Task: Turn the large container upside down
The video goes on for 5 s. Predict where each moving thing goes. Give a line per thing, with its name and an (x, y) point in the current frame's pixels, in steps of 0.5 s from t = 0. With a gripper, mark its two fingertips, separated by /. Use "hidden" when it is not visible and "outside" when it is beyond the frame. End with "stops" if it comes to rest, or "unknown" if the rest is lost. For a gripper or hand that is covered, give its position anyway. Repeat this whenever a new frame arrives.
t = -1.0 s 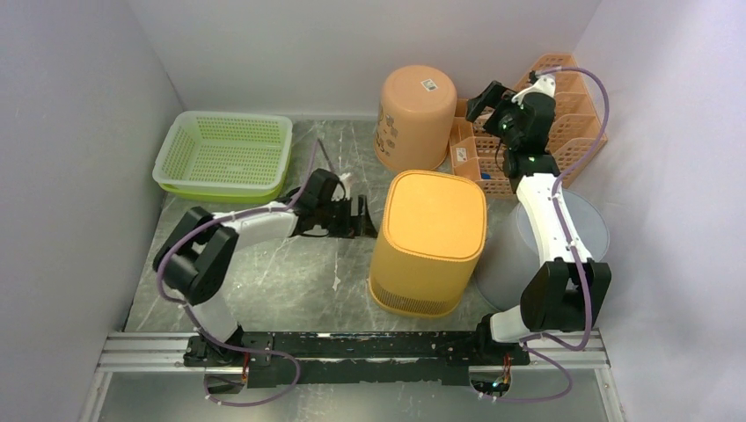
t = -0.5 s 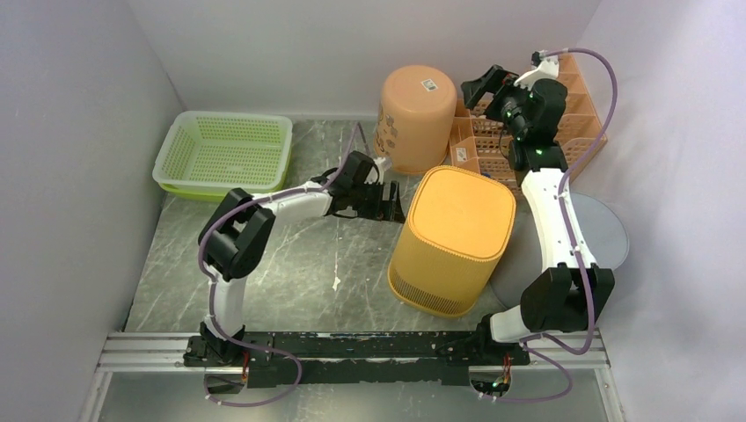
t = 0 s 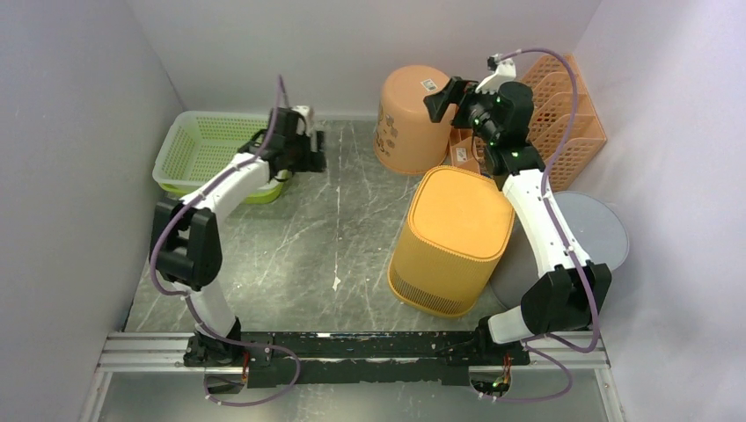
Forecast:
white perforated basket: (223, 154) (223, 154) (221, 154) (227, 148) (274, 128) (315, 128) (347, 161) (327, 173) (331, 190) (336, 207) (339, 219)
robot's left gripper: (302, 165)/(328, 166) (272, 160)/(297, 163) (276, 167)/(283, 167) (274, 146)/(278, 146) (281, 106)/(285, 107) (301, 125)/(304, 126) (316, 159)/(317, 159) (281, 170)/(282, 168) (278, 230)/(280, 228) (262, 245)/(279, 230) (258, 191)/(277, 181)
robot's right gripper: (427, 98)/(459, 100) (422, 108)/(454, 110) (422, 111)/(454, 114) (421, 115)/(452, 117) (422, 118)/(454, 121) (427, 117)/(459, 120) (428, 117)/(460, 121) (428, 117)/(460, 121) (426, 120)/(458, 124) stops

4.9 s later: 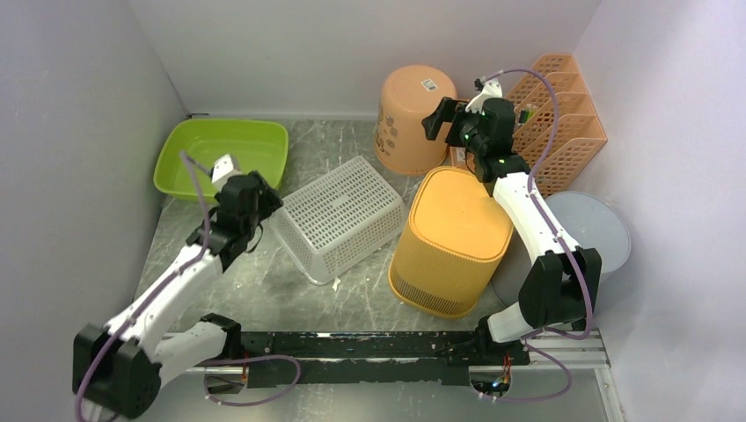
green plastic tub: (221, 161) (221, 161) (220, 163) (230, 140) (261, 101) (281, 104) (281, 117) (270, 137) (274, 152) (278, 160) (279, 161)
robot's left gripper: (255, 203)/(275, 191) (280, 150)/(298, 150) (278, 169)/(291, 171) (279, 169)/(280, 169) (282, 94)/(283, 94) (288, 109)/(288, 108) (274, 119)/(274, 119) (238, 147)/(238, 147) (230, 185)/(232, 171) (212, 189)/(222, 168) (200, 163)/(225, 145)
robot's right gripper: (424, 121)/(455, 124) (426, 120)/(457, 124) (425, 125)/(456, 129) (425, 127)/(457, 131) (425, 128)/(457, 132) (426, 128)/(457, 132) (426, 129)/(458, 133) (425, 130)/(456, 134) (424, 130)/(455, 134) (424, 131)/(454, 134) (398, 122)/(434, 122)

